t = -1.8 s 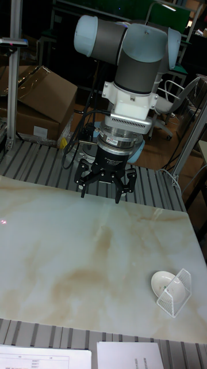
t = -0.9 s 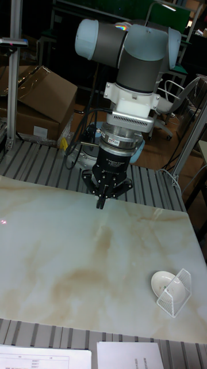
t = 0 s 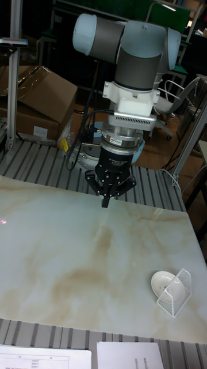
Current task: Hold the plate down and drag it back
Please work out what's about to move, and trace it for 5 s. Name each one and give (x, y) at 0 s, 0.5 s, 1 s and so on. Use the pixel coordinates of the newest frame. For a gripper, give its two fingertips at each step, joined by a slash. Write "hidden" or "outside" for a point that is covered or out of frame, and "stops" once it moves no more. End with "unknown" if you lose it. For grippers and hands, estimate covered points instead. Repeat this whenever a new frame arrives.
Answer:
black two-finger gripper: (103, 207)/(106, 207) (111, 215)/(120, 216) (117, 221)/(130, 222) (118, 224)/(132, 225) (119, 227)/(134, 228) (120, 233)/(135, 234) (122, 240)/(136, 241) (127, 247)/(142, 248) (132, 253)/(147, 254) (138, 264)/(154, 265) (142, 269)/(158, 270)

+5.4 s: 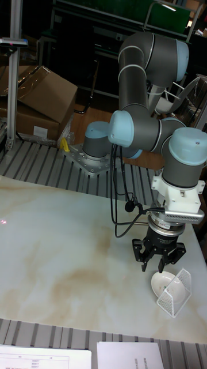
small white plate with flower pattern: (169, 287) (169, 287) (169, 287) (169, 287) (169, 287) (169, 287) (168, 287) (168, 285) (168, 284) (164, 282) (159, 279)
black two-finger gripper: (144, 271)/(160, 272) (144, 275)/(160, 277) (144, 277)/(160, 279) (145, 279)/(160, 281) (146, 279)/(160, 281) (147, 278)/(161, 280) (147, 279)/(160, 280) (149, 280)/(157, 281) (150, 281)/(155, 282) (146, 279)/(151, 280) (142, 277)/(146, 278)

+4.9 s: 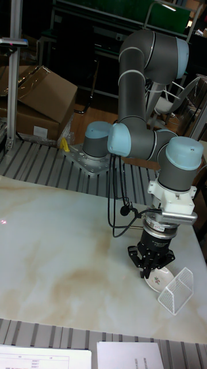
small white plate with flower pattern: (159, 280) (156, 277) (152, 274) (147, 269) (138, 263) (130, 257) (120, 251) (110, 245) (97, 237) (84, 229) (76, 224)
black two-finger gripper: (142, 278)/(147, 278) (139, 276)/(144, 276) (135, 273)/(140, 273) (130, 268)/(135, 269) (122, 262)/(126, 263) (114, 257)/(118, 257) (105, 252)/(109, 252) (94, 247)/(98, 246) (81, 239)/(85, 239) (68, 231)/(72, 231) (60, 225)/(64, 225)

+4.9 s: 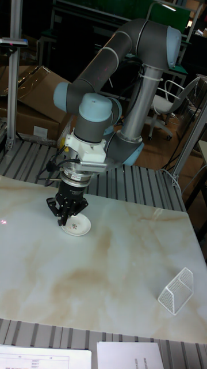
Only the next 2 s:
black two-finger gripper: (60, 225)/(64, 225) (60, 220)/(64, 219) (60, 213)/(64, 212) (56, 207)/(58, 207) (44, 200)/(46, 200)

